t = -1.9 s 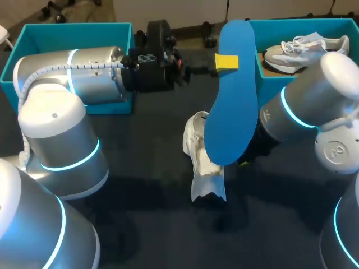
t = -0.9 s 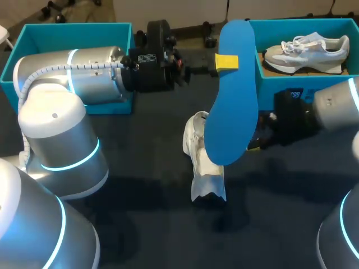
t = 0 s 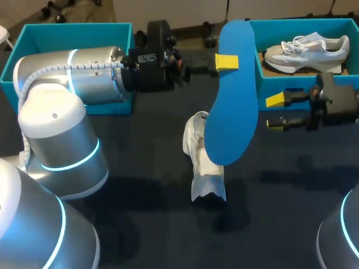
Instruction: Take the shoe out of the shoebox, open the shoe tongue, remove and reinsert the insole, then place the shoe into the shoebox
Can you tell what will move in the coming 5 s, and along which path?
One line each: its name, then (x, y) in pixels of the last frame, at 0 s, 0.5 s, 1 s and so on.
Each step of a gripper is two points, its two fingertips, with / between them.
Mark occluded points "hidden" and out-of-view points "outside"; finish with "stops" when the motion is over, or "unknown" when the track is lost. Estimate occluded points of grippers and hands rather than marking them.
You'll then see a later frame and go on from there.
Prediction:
black and blue insole: (233, 96) (230, 92) (228, 87) (228, 83) (229, 79) (230, 76) (225, 87) (225, 91) (235, 91) (245, 93) (247, 97)
robot's left gripper: (238, 63)/(238, 62) (238, 63)/(238, 62) (235, 64)/(235, 65) (229, 72)/(229, 74) (232, 71)/(232, 73) (231, 73)/(230, 76) (226, 88)/(225, 90) (223, 102)/(223, 103) (235, 100)/(235, 101) (247, 104)/(247, 105) (248, 106)/(248, 107)
robot's right gripper: (266, 105)/(267, 123) (273, 94)/(273, 113) (273, 94)/(273, 113) (273, 94)/(273, 113) (273, 94)/(273, 113) (273, 94)/(273, 113) (271, 89)/(273, 110) (264, 80)/(266, 102) (253, 76)/(255, 96) (248, 77)/(249, 87) (248, 81)/(248, 82)

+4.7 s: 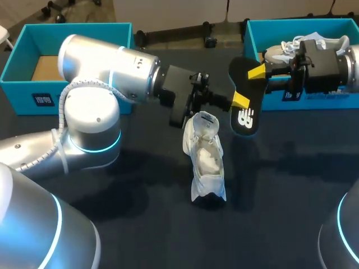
black and blue insole: (247, 95) (246, 98) (245, 102) (243, 105) (238, 109) (233, 113) (229, 112) (227, 112) (228, 111) (229, 108) (233, 106)
robot's left gripper: (248, 105)/(248, 106) (248, 105)/(245, 112) (233, 91)/(221, 114) (219, 74)/(200, 100) (224, 58)/(197, 81) (232, 45)/(198, 62) (246, 37)/(207, 47) (254, 38)/(214, 40) (255, 36)/(215, 38) (248, 34)/(208, 40) (229, 41)/(191, 52)
robot's right gripper: (248, 77)/(249, 85) (248, 81)/(248, 82) (247, 86)/(247, 87) (243, 94)/(243, 95) (238, 97)/(238, 98) (232, 100)/(232, 101) (228, 100)/(228, 101) (227, 99)/(227, 100) (227, 99)/(227, 100) (229, 96)/(229, 97) (232, 96)/(232, 96)

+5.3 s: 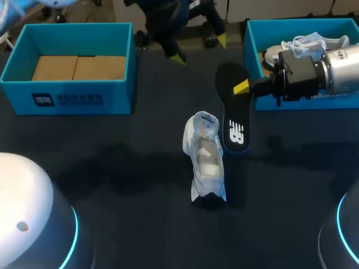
black and blue insole: (234, 105) (238, 103) (240, 101) (240, 99) (239, 98) (235, 99) (221, 103) (210, 108) (208, 108) (208, 108) (206, 111)
robot's left gripper: (222, 45)/(187, 60) (212, 56)/(184, 75) (203, 63)/(183, 85) (201, 67)/(190, 90) (202, 67)/(197, 91) (199, 66)/(196, 91) (197, 68)/(196, 93) (207, 70)/(206, 95) (210, 78)/(210, 91) (210, 85)/(210, 88) (210, 87)/(210, 89)
robot's right gripper: (234, 93)/(234, 94) (239, 90)/(239, 91) (241, 89)/(241, 90) (239, 85)/(240, 86) (239, 84)/(239, 85) (238, 85)/(238, 86) (220, 90)/(220, 91) (209, 95)/(209, 96) (207, 94)/(207, 95) (208, 94)/(208, 95) (210, 92)/(211, 98)

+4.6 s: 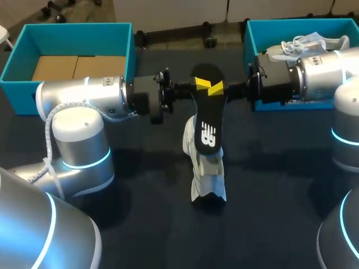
black and blue insole: (209, 108) (205, 112) (202, 116) (198, 119) (191, 119) (184, 119) (178, 121) (184, 125) (189, 130) (188, 135) (187, 140)
robot's left gripper: (210, 86)/(210, 88) (210, 87)/(210, 89) (207, 92)/(207, 95) (202, 100)/(202, 102) (202, 100)/(202, 102) (191, 103)/(191, 106) (192, 112)/(191, 114) (191, 116)/(191, 119) (198, 121)/(198, 124) (194, 132)/(194, 134) (194, 132)/(194, 134)
robot's right gripper: (208, 94)/(209, 95) (212, 91)/(214, 100) (223, 91)/(230, 106) (226, 93)/(236, 102) (227, 97)/(237, 102) (235, 107)/(243, 99) (237, 105)/(246, 97) (243, 121)/(248, 103) (245, 130)/(248, 109) (249, 143)/(251, 118) (247, 160)/(248, 134)

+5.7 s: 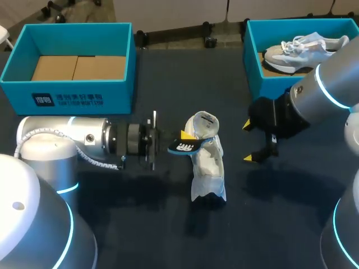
black and blue insole: (190, 145) (198, 147) (201, 156) (204, 159) (207, 162) (210, 164) stops
robot's left gripper: (196, 140)/(196, 142) (203, 144)/(203, 146) (206, 152)/(206, 155) (207, 158)/(207, 160) (211, 161)/(211, 163) (214, 160)/(214, 163) (214, 161)/(213, 163) (213, 160)/(213, 162) (210, 160)/(210, 162) (211, 153)/(211, 163) (211, 157)/(211, 163)
robot's right gripper: (247, 159)/(246, 132) (248, 160)/(248, 132) (246, 164)/(244, 135) (244, 168)/(240, 139) (243, 168)/(239, 140) (242, 167)/(237, 140) (241, 167)/(235, 140) (240, 168)/(234, 141) (240, 168)/(234, 141) stops

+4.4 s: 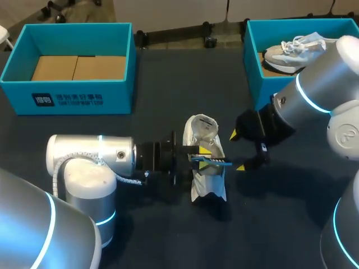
robot's left gripper: (211, 155)/(211, 161) (212, 153)/(212, 164) (207, 159)/(207, 162) (208, 156)/(208, 163) (211, 161)/(210, 164) (209, 161)/(209, 163) (214, 155)/(213, 168) (212, 162)/(212, 164) (212, 158)/(211, 162) (215, 160)/(214, 164) (212, 161)/(211, 163)

